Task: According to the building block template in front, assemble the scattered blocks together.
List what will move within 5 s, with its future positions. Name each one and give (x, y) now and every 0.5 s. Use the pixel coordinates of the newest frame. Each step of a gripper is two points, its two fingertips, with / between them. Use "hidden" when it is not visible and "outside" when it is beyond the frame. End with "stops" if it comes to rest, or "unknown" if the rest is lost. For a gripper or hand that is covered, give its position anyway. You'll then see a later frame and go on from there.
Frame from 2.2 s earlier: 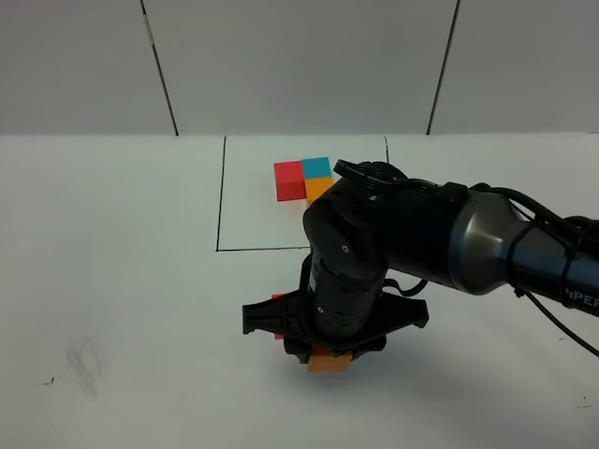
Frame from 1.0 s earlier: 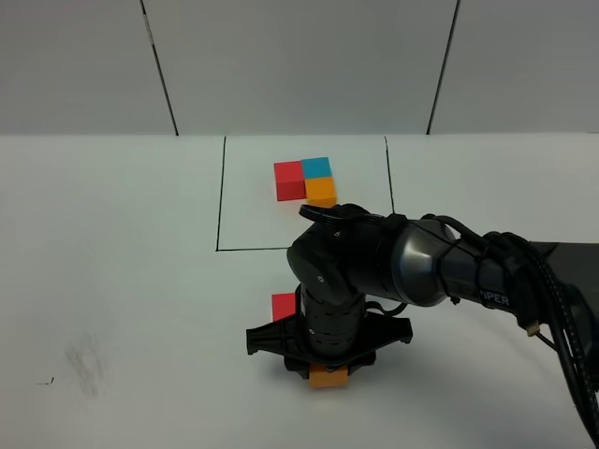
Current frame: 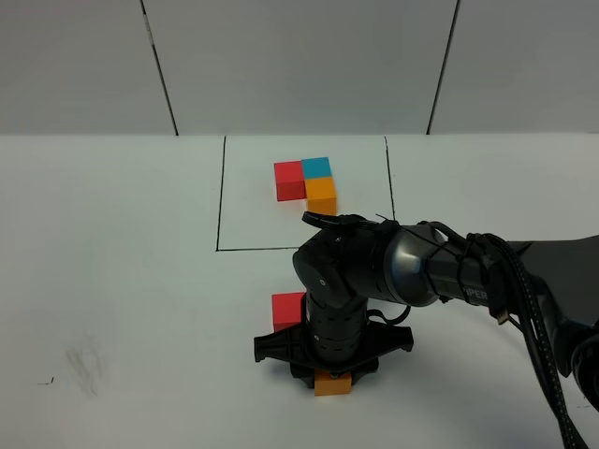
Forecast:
orange block: (332, 370) (332, 368) (327, 359) (324, 355) (322, 353) (322, 351) (322, 350) (324, 346) (327, 343) stops
black robot gripper: (311, 385)/(355, 382) (310, 383)/(354, 380) (306, 375)/(349, 371) (303, 371)/(347, 366) (302, 368)/(344, 364) (301, 366)/(343, 362) (302, 364)/(344, 361) (303, 361)/(345, 358) (307, 358)/(349, 356) (309, 357)/(351, 355) (311, 356)/(353, 353)

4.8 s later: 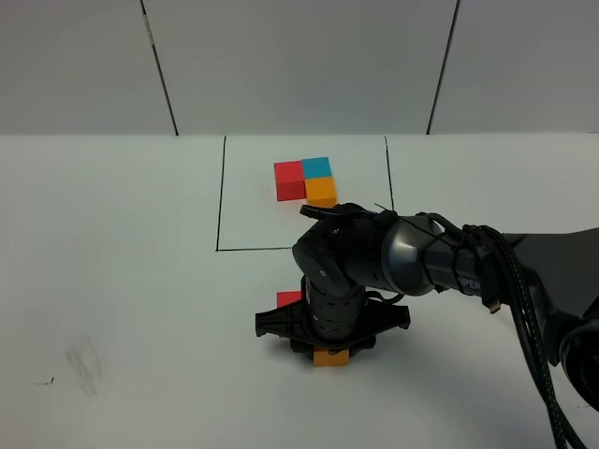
black robot gripper: (310, 357)/(352, 355) (312, 355)/(355, 352) (312, 356)/(354, 352) (312, 357)/(354, 353) (312, 358)/(354, 354) (312, 360)/(354, 354) (311, 361)/(353, 355) (301, 360)/(355, 352) (297, 361)/(355, 353) (291, 342)/(354, 336) (315, 313)/(379, 300)

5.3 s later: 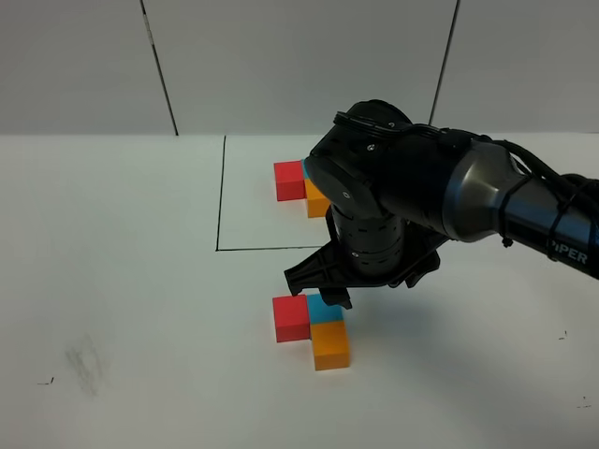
black robot gripper: (347, 307)/(411, 285) (354, 264)/(425, 248) outside outside outside outside outside outside outside outside outside

